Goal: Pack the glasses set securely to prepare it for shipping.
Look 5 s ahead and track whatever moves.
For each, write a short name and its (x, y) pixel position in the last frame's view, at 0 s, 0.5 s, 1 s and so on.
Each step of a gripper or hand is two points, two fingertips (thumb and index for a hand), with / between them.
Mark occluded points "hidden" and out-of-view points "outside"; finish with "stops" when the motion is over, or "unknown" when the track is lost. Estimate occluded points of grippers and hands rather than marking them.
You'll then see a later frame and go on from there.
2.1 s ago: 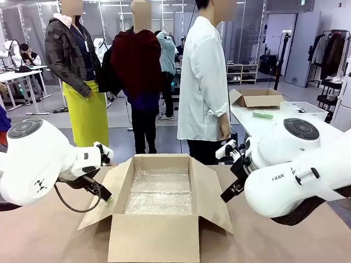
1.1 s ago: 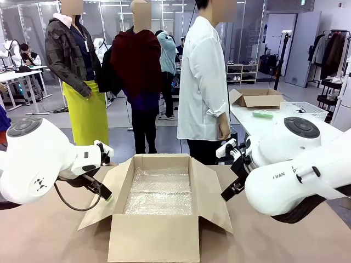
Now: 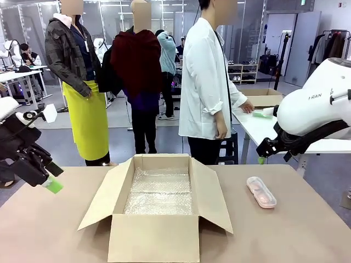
pink glasses case: (262, 192) (262, 192) (262, 192) (262, 192) (262, 192) (262, 187) (263, 170) (245, 159) (210, 160) (172, 166) (170, 179)
green glasses case: (263, 115) (259, 113) (252, 109) (250, 101) (256, 100) (254, 100) hidden hidden hidden hidden hidden
hand on the left: (224, 135)/(217, 139) (228, 130)/(222, 134) (246, 117)/(244, 124) (286, 102)/(288, 109) (302, 101)/(305, 107) (301, 102)/(303, 107) outside outside outside outside (237, 92)/(239, 97)
hand on the right: (249, 112)/(254, 111) (248, 112)/(253, 110) (241, 108)/(246, 106) (240, 102)/(245, 102) outside outside outside outside outside outside outside
robot's right gripper: (285, 161)/(261, 163) (285, 162)/(261, 164) (281, 181)/(258, 181) (276, 189)/(254, 190) (268, 196)/(252, 197) (267, 190)/(252, 191) (270, 172)/(255, 173) (247, 157)/(240, 164) (202, 157)/(200, 166) (172, 165)/(170, 174) (169, 179)/(167, 188)

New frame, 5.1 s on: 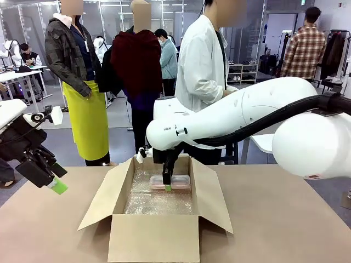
green glasses case: hidden hidden hidden hidden hidden hidden (224, 108) hidden (246, 105) (235, 105) (224, 106)
hand on the left: (237, 92)/(239, 97) (244, 91)/(246, 97) (246, 89)/(249, 95) (247, 89)/(249, 96) (245, 90)/(247, 97) outside (222, 109)/(220, 116) (235, 98)/(237, 105) (247, 99)/(245, 110) (236, 101)/(237, 113) (226, 104)/(229, 116)
hand on the right: outside outside outside outside outside outside (228, 107)/(222, 116) outside (251, 102)/(245, 112) (240, 102)/(236, 112) (229, 102)/(227, 112)
robot's right gripper: (169, 181)/(168, 190) (171, 180)/(168, 191) (170, 177)/(167, 190) (170, 178)/(168, 191) (170, 178)/(168, 191) (170, 154)/(167, 167) (190, 144)/(184, 157) (234, 153)/(220, 165) (263, 166)/(246, 174) stops

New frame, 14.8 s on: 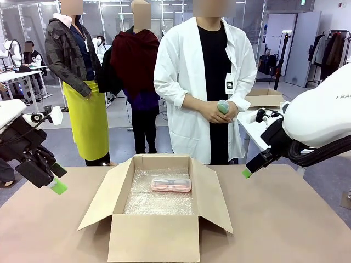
green glasses case: (223, 108) (222, 115) (228, 132) (254, 165) (257, 182) stops
hand on the left: (224, 108)/(230, 121) (225, 109)/(223, 123) (214, 122)/(208, 133) (173, 146)/(173, 153) (160, 140)/(159, 146) (166, 147)/(164, 153) (178, 151)/(174, 157) (197, 149)/(191, 153) (224, 141)/(217, 146) (230, 139)/(222, 144) (233, 141)/(226, 146)
hand on the right: (228, 105)/(225, 116) (224, 107)/(229, 120) (228, 122)/(236, 132) (246, 155)/(262, 156) (244, 173)/(264, 178) outside outside (235, 127)/(236, 130) outside outside outside
robot's right gripper: (262, 166)/(245, 175) (262, 166)/(245, 175) (262, 166)/(245, 175) (262, 166)/(245, 175) (262, 166)/(245, 175) (265, 164)/(247, 171) (277, 151)/(256, 154) (277, 157)/(256, 160) (271, 173)/(250, 175) (266, 181)/(245, 182) (263, 184)/(247, 185)

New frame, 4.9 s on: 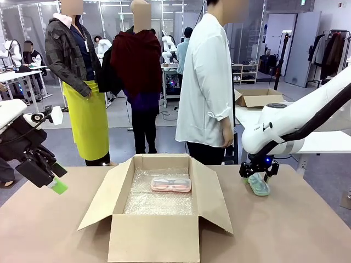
green glasses case: (257, 182) (257, 178) (258, 174) (248, 163) (211, 167) (179, 181) (163, 195) (165, 199) (167, 203) stops
hand on the left: (231, 142)/(224, 147) (241, 135)/(237, 141) (251, 127)/(251, 134) outside (278, 115)/(275, 124) (282, 121)/(278, 130) (288, 133)/(284, 141) (282, 133)/(277, 141) (276, 134)/(271, 140) outside outside
robot's right gripper: (263, 185)/(247, 185) (261, 185)/(251, 185) (263, 176)/(249, 177) (256, 161)/(243, 165) (213, 161)/(210, 171) (173, 179)/(171, 190) (163, 193)/(161, 204) (167, 198)/(163, 212) (166, 192)/(161, 209) stops

